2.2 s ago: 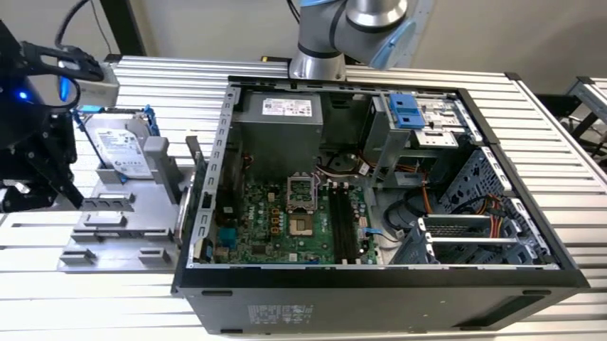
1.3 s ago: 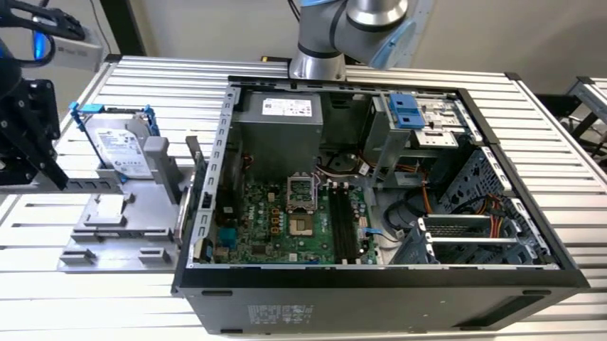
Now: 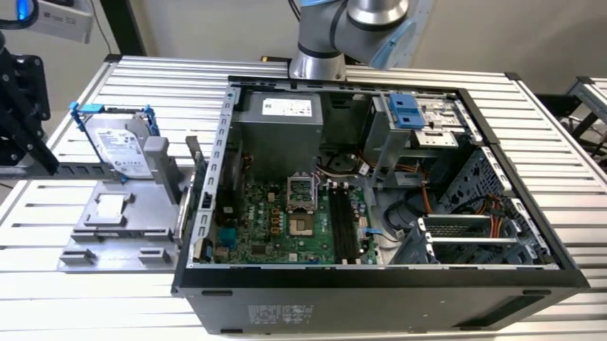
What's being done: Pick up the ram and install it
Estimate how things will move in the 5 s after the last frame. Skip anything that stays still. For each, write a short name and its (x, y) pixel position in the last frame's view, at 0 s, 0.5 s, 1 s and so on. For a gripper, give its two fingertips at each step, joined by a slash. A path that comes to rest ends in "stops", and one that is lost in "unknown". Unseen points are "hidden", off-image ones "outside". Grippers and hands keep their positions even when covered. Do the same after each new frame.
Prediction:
RAM stick: (44, 171) (64, 171) (90, 171) (106, 172) (122, 172) (138, 172) (156, 172) (173, 172) (189, 172) (204, 172) (218, 172)
gripper: (45, 168)/(45, 168) (67, 169)/(67, 169) (90, 169)/(90, 169) (112, 169)/(112, 169) (129, 169)/(129, 169) (144, 169)/(144, 169) (162, 170)/(162, 170) (180, 170)/(180, 170) (196, 170)/(196, 170) (210, 170)/(210, 170) (223, 170)/(223, 170)

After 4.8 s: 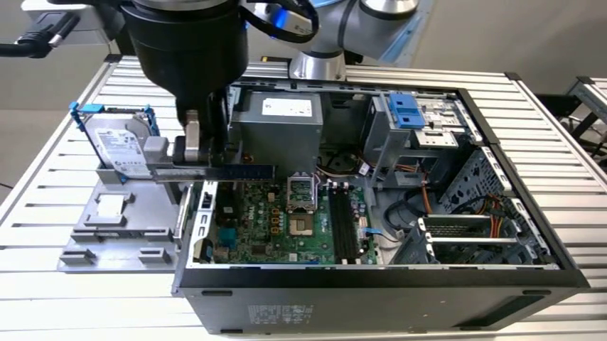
RAM stick: (212, 172) (226, 172) (237, 172) (247, 172) (249, 172) (251, 172) (253, 172) (266, 172) (281, 172) (293, 172) (306, 173)
gripper: (218, 170)/(218, 170) (230, 170)/(230, 170) (242, 170)/(242, 170) (251, 171)/(251, 171) (254, 171)/(254, 171) (255, 171)/(255, 171) (259, 171)/(259, 171) (270, 171)/(270, 171) (285, 171)/(285, 171) (298, 171)/(298, 171) (312, 171)/(312, 171)

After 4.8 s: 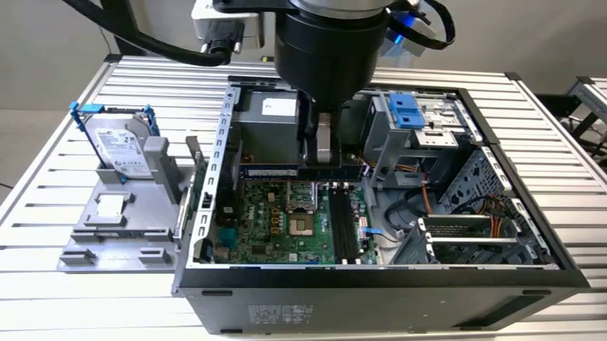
RAM stick: (301, 172) (314, 173) (328, 173) (341, 173) (355, 173) (368, 173) (382, 173) (395, 174) (406, 174) (416, 174) (424, 174)
gripper: (307, 171)/(307, 171) (320, 171)/(320, 171) (333, 171)/(333, 171) (345, 171)/(345, 171) (359, 172)/(359, 172) (372, 172)/(372, 172) (385, 172)/(385, 172) (398, 172)/(398, 172) (410, 172)/(410, 172) (421, 172)/(421, 172) (430, 172)/(430, 172)

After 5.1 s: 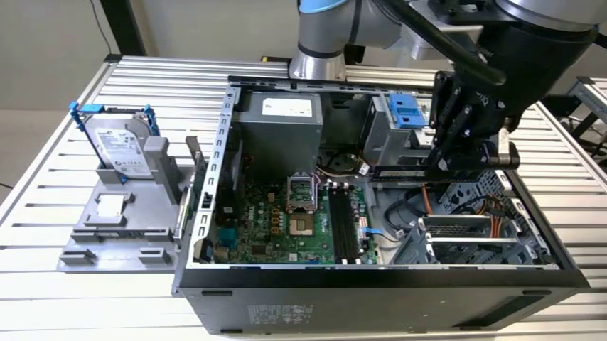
RAM stick: (426, 174) (432, 174) (434, 173) (425, 169) (420, 166) (418, 162) (416, 159) (415, 157) stops
gripper: (432, 172)/(432, 172) (439, 172)/(439, 172) (441, 172)/(441, 172) (430, 168)/(430, 168) (422, 165)/(422, 165) (420, 161)/(420, 161) (418, 158)/(418, 158) stops

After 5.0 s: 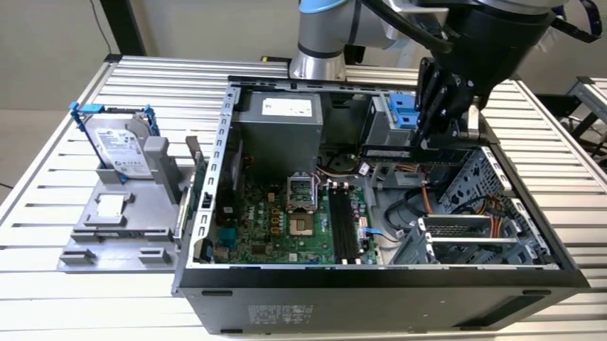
RAM stick: (414, 154) (411, 149) (409, 144) (406, 139) (405, 136) stops
gripper: (417, 154)/(417, 154) (415, 148)/(415, 148) (412, 143)/(412, 143) (410, 138)/(410, 138) (407, 135)/(407, 135) stops

